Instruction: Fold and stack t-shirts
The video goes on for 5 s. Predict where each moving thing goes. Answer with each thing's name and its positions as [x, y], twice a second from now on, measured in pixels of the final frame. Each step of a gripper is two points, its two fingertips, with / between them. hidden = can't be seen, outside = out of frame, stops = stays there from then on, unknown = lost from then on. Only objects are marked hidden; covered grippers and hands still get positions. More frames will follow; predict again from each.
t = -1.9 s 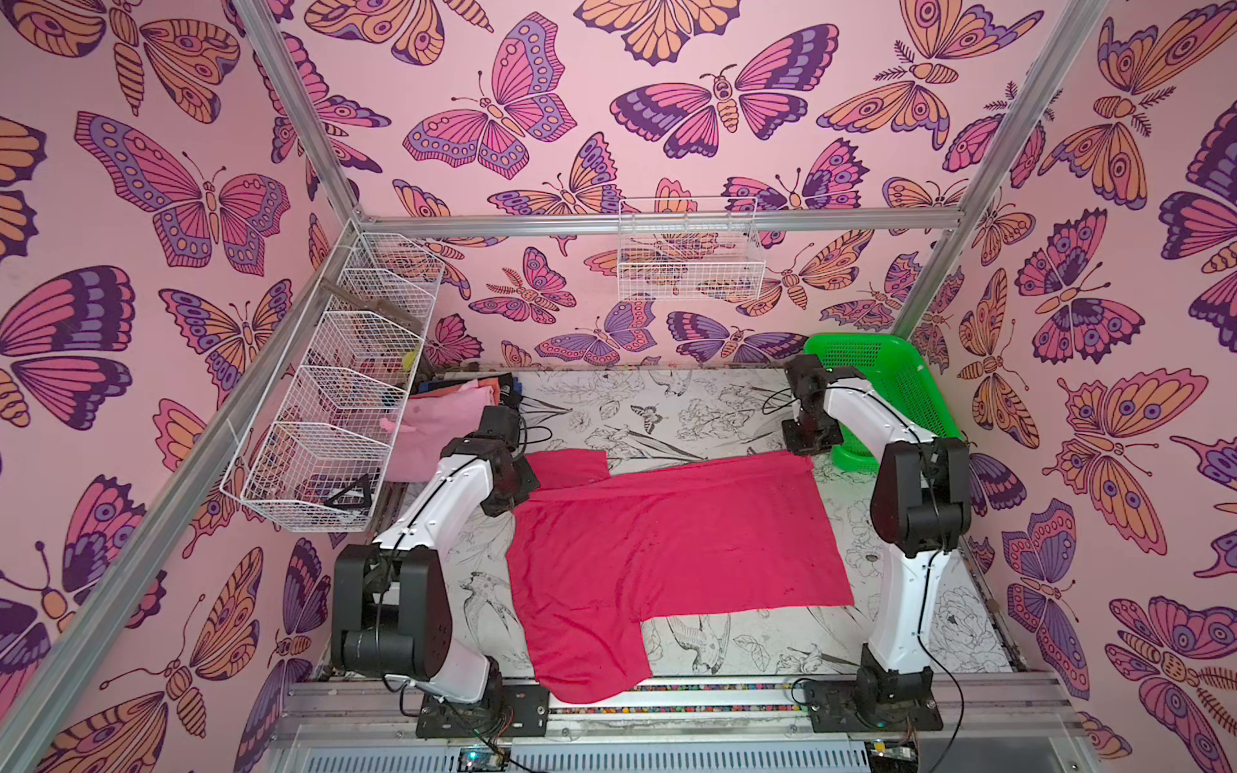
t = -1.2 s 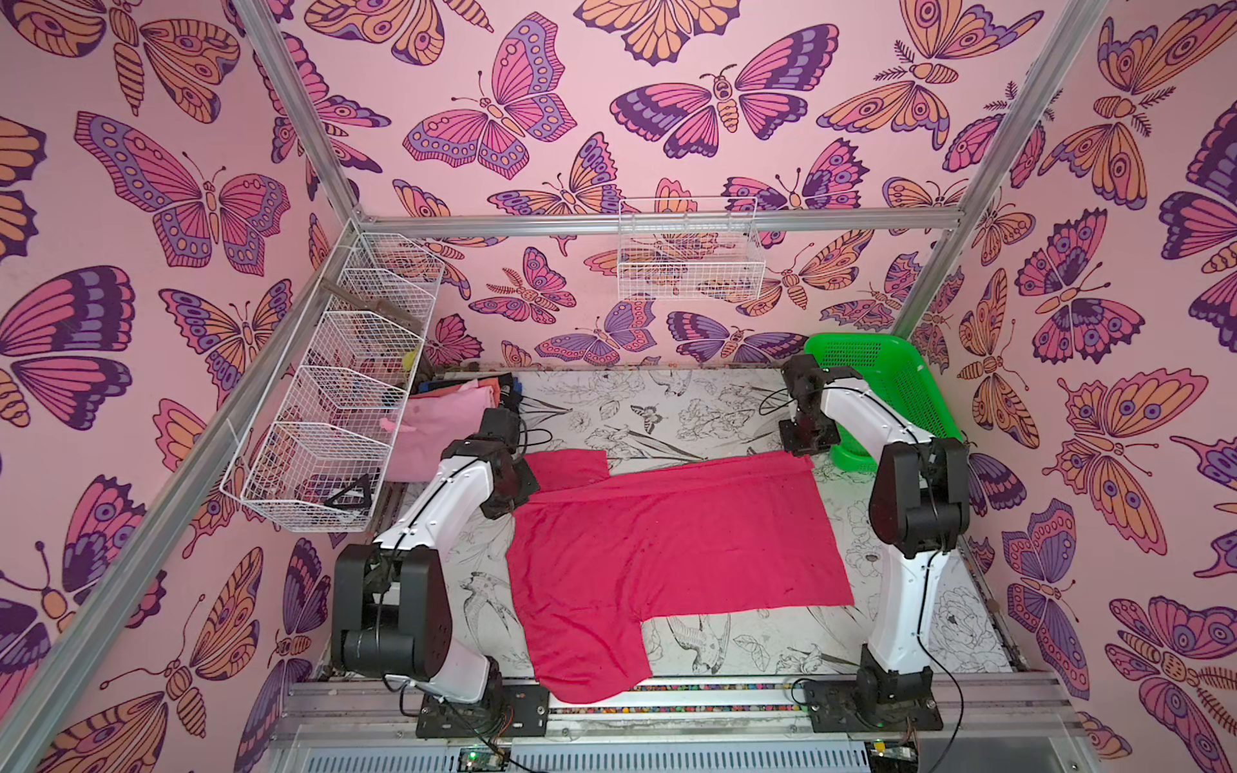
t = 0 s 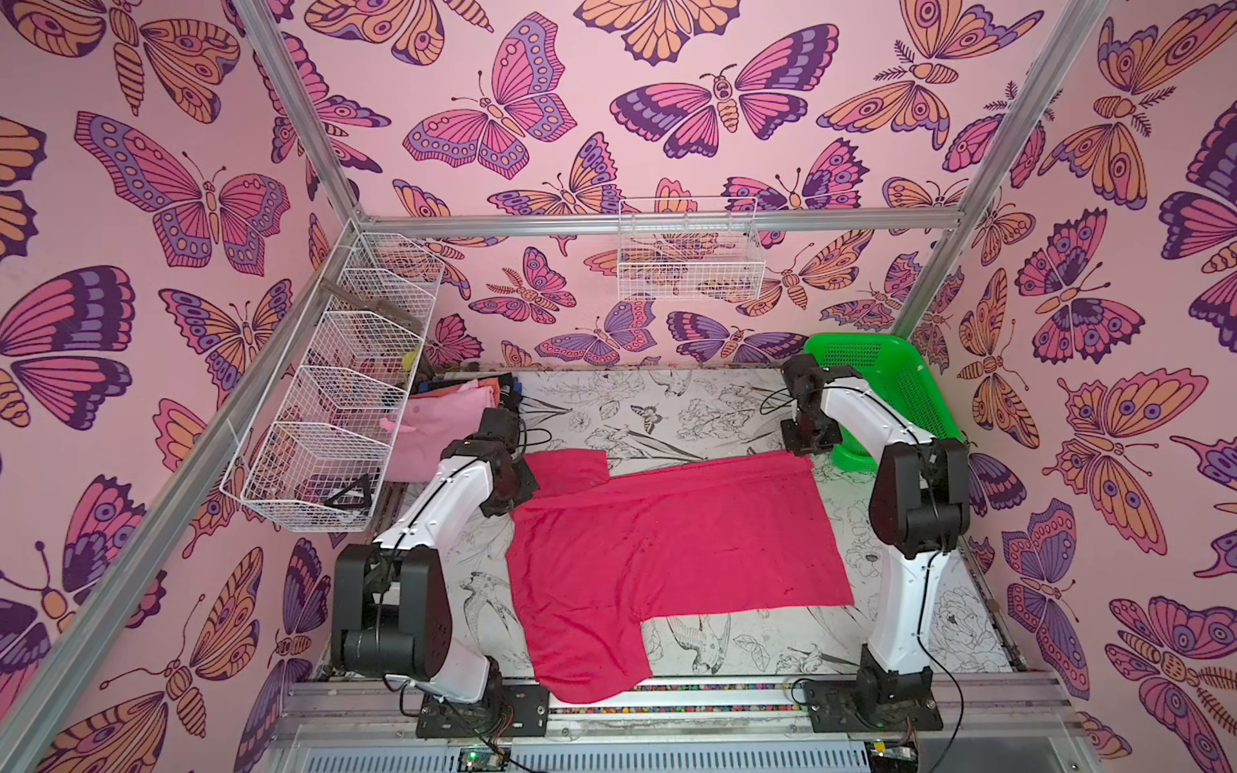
robot's left gripper: [511, 502]/[521, 496] [508, 503]/[523, 494] [508, 496]/[524, 485] [506, 490]/[523, 479] [505, 495]/[527, 480] [510, 481]/[530, 468] [507, 475]/[526, 462] [513, 470]/[528, 459] [520, 461]/[521, 461] [543, 458]/[544, 457] [538, 485]/[539, 485]
robot's right gripper: [800, 454]/[813, 453] [801, 451]/[814, 450] [793, 448]/[807, 446] [798, 451]/[812, 449] [792, 453]/[807, 451] [786, 462]/[801, 459] [780, 450]/[794, 448] [770, 445]/[784, 443] [767, 444]/[781, 441] [771, 452]/[785, 449] [774, 452]/[788, 450]

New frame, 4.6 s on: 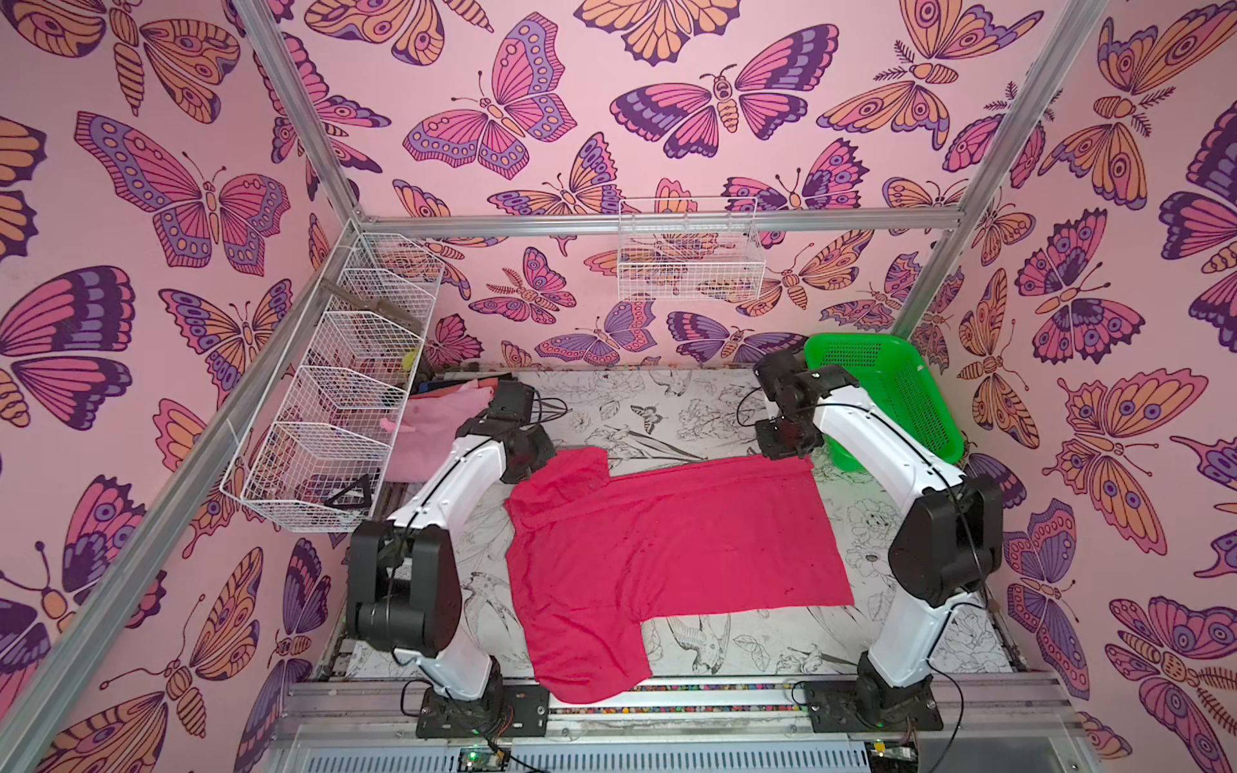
robot's left gripper: [538, 460]/[539, 459] [541, 489]/[542, 489] [538, 561]/[540, 561] [545, 582]/[546, 582] stops
robot's right gripper: [772, 453]/[786, 451] [773, 452]/[787, 450] [771, 460]/[786, 457] [769, 464]/[784, 461] [693, 502]/[718, 500] [626, 518]/[646, 516] [616, 533]/[631, 531] [617, 539]/[631, 538] [616, 545]/[630, 544] [613, 541]/[624, 540] [617, 541]/[618, 541]

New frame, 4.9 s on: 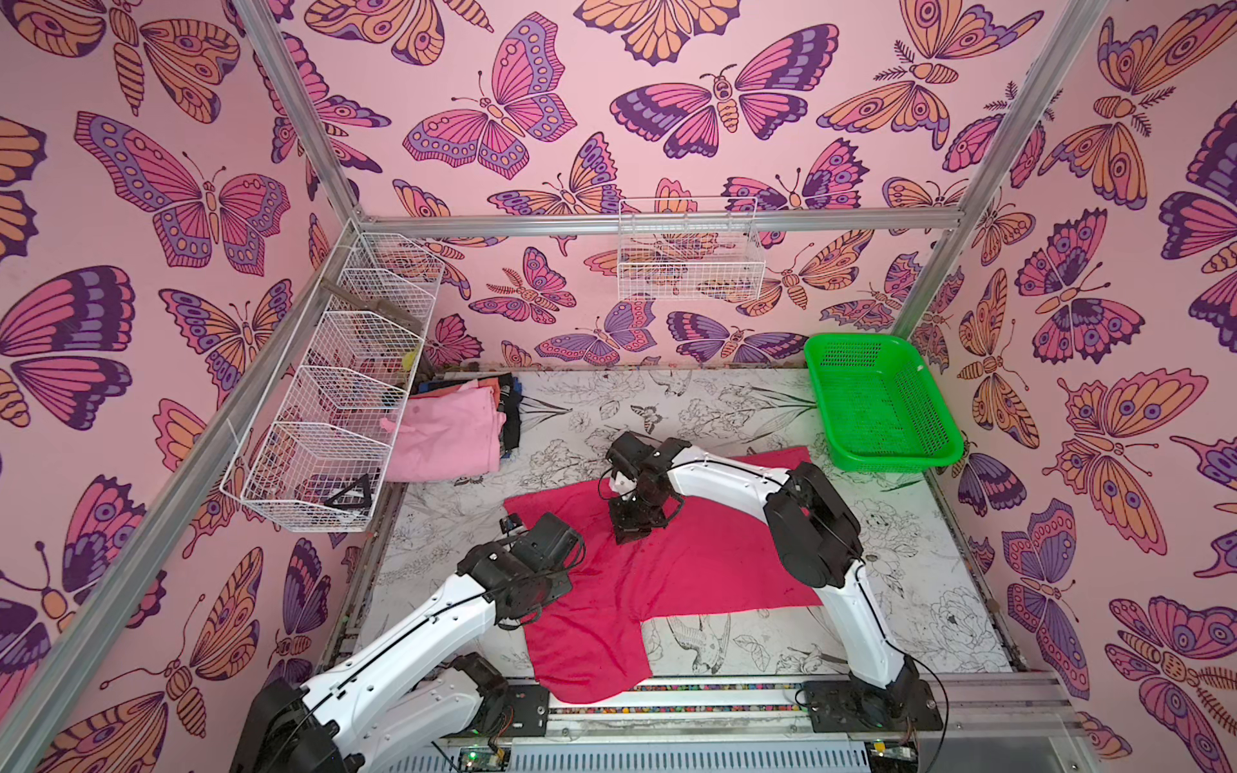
robot's left gripper: [543, 585]/[544, 585] [544, 584]/[545, 583] [545, 584]/[546, 583] [548, 585]/[550, 585] [546, 587]/[556, 581] [531, 513]/[547, 504] [532, 499]/[543, 494] [529, 500]/[539, 495] [529, 495]/[538, 490] [531, 484]/[539, 479] [530, 484]/[538, 479]
robot's right gripper: [617, 541]/[618, 541] [626, 543]/[627, 543] [631, 552]/[632, 552] [634, 555]/[635, 555] [635, 553]/[650, 552] [721, 465]/[743, 464] [775, 464]/[797, 464] [788, 461]/[811, 461] [784, 441]/[804, 441] stops

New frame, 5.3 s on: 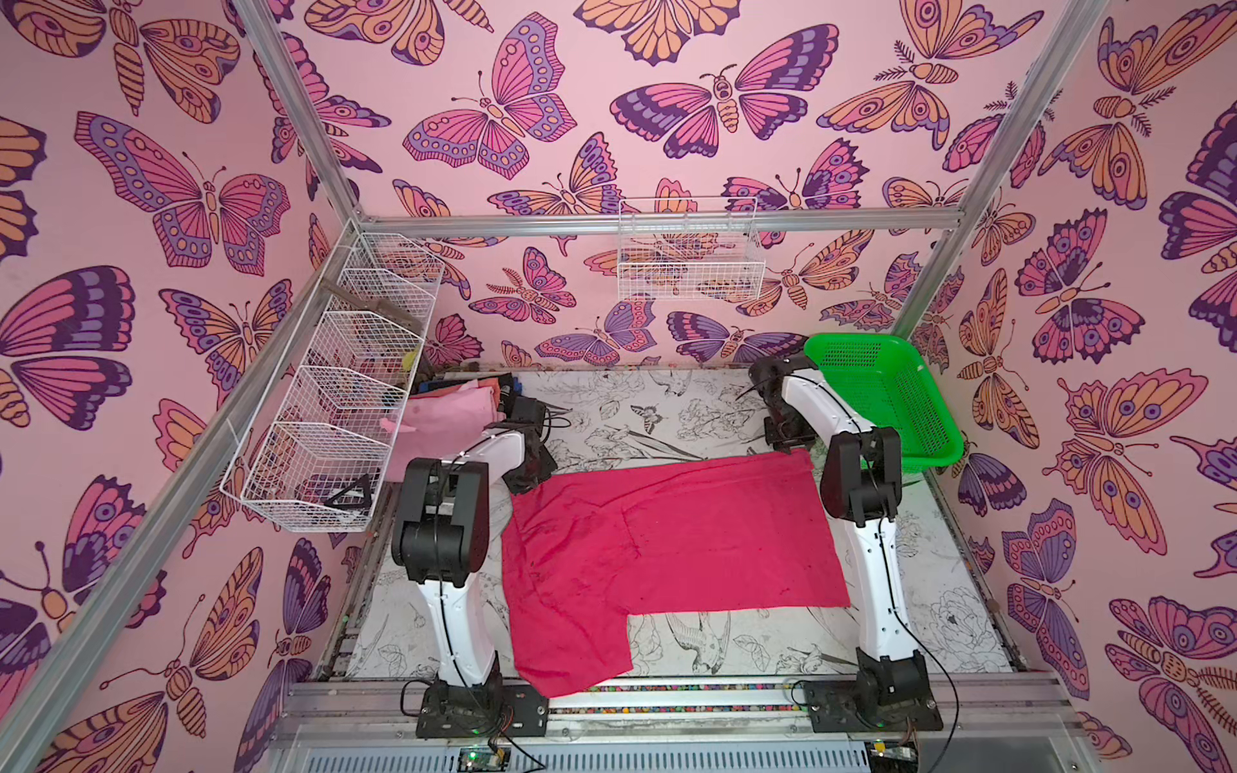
robot's right gripper: [789, 452]/[807, 449] [797, 454]/[801, 453] [801, 463]/[802, 463] [807, 475]/[811, 475] [792, 451]/[806, 450] [797, 463]/[799, 463] [797, 469]/[797, 469] [755, 438]/[768, 437] [706, 456]/[719, 455] [674, 465]/[686, 464] [666, 474]/[677, 473]

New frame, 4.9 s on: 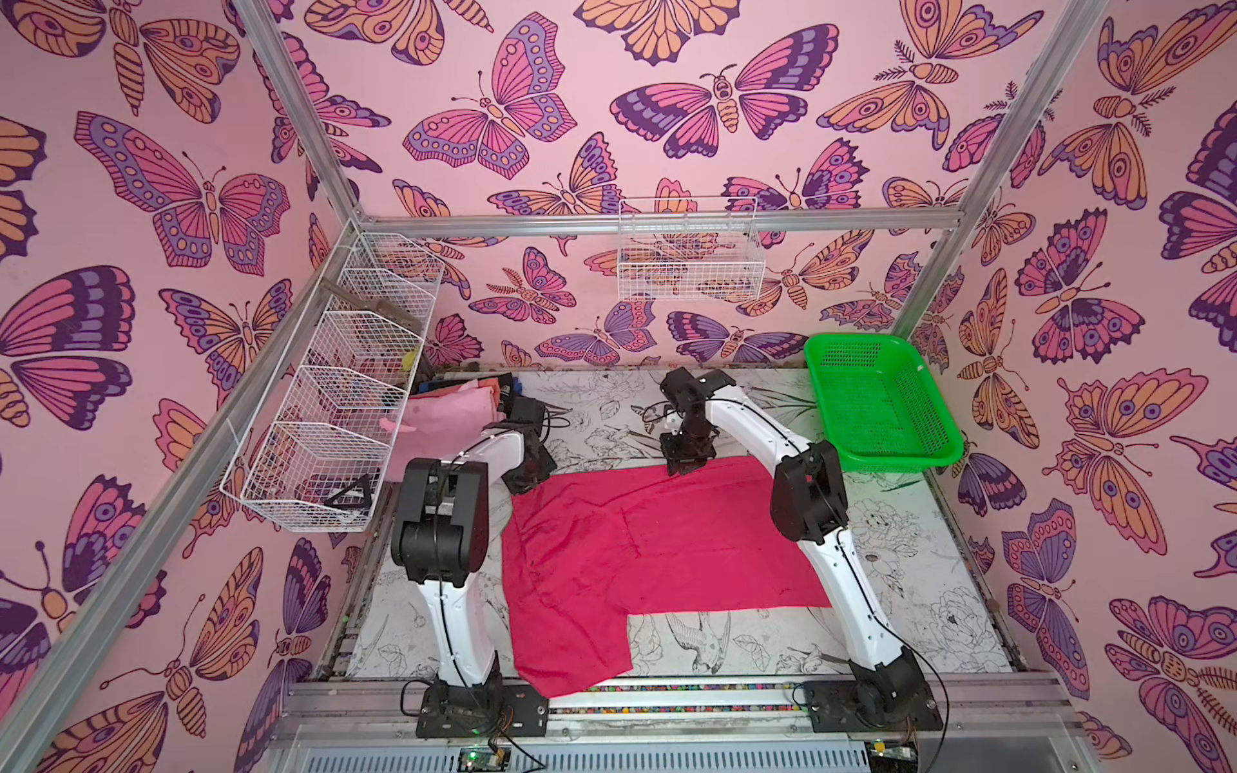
robot's right gripper: [667, 473]/[679, 472] [671, 477]/[673, 477] [672, 478]/[674, 478] [677, 494]/[680, 493] [670, 503]/[680, 502] [660, 486]/[673, 484] [669, 485]/[685, 484] [747, 458]/[762, 458] [788, 446]/[802, 446] [798, 439]/[811, 439] [792, 461]/[805, 460]

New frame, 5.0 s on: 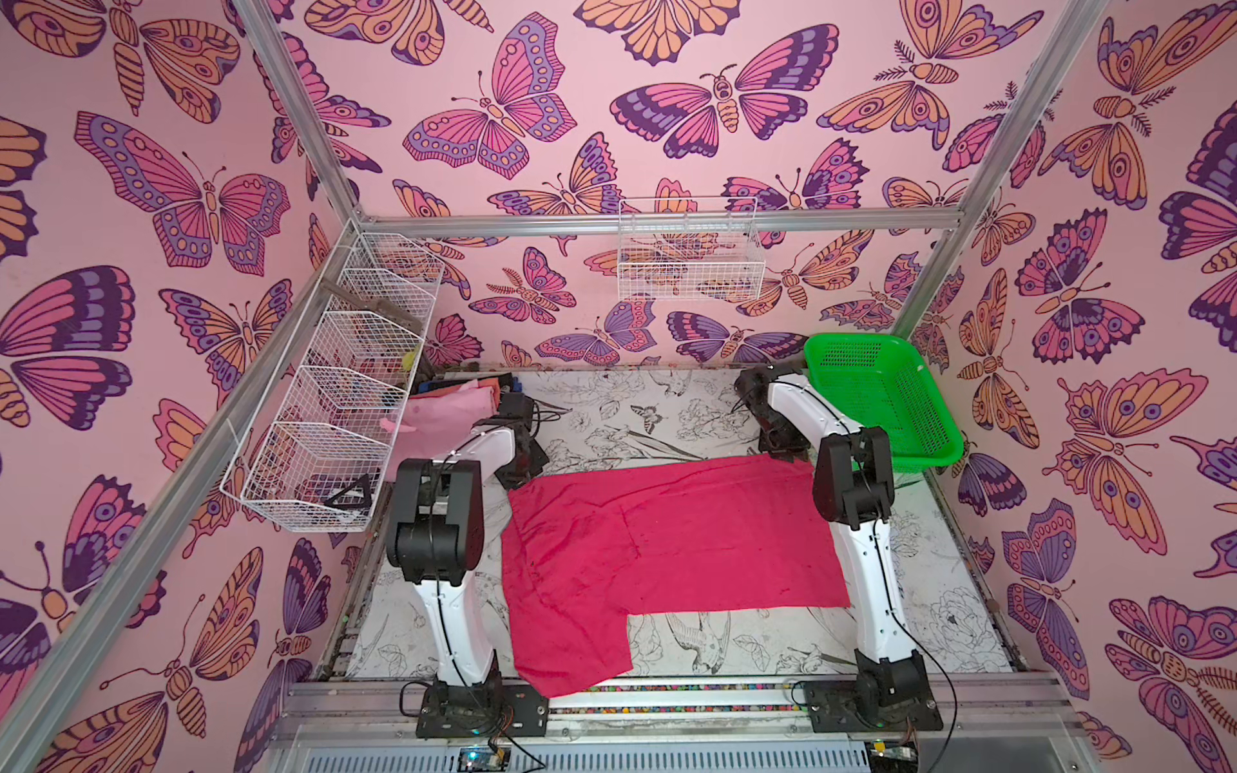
robot's left gripper: [525, 478]/[531, 473] [529, 478]/[536, 473] [531, 478]/[537, 473] [531, 478]/[537, 473] [531, 478]/[537, 474] [531, 478]/[537, 474] [534, 470]/[541, 465] [553, 471]/[554, 471] [549, 484]/[550, 484] stops

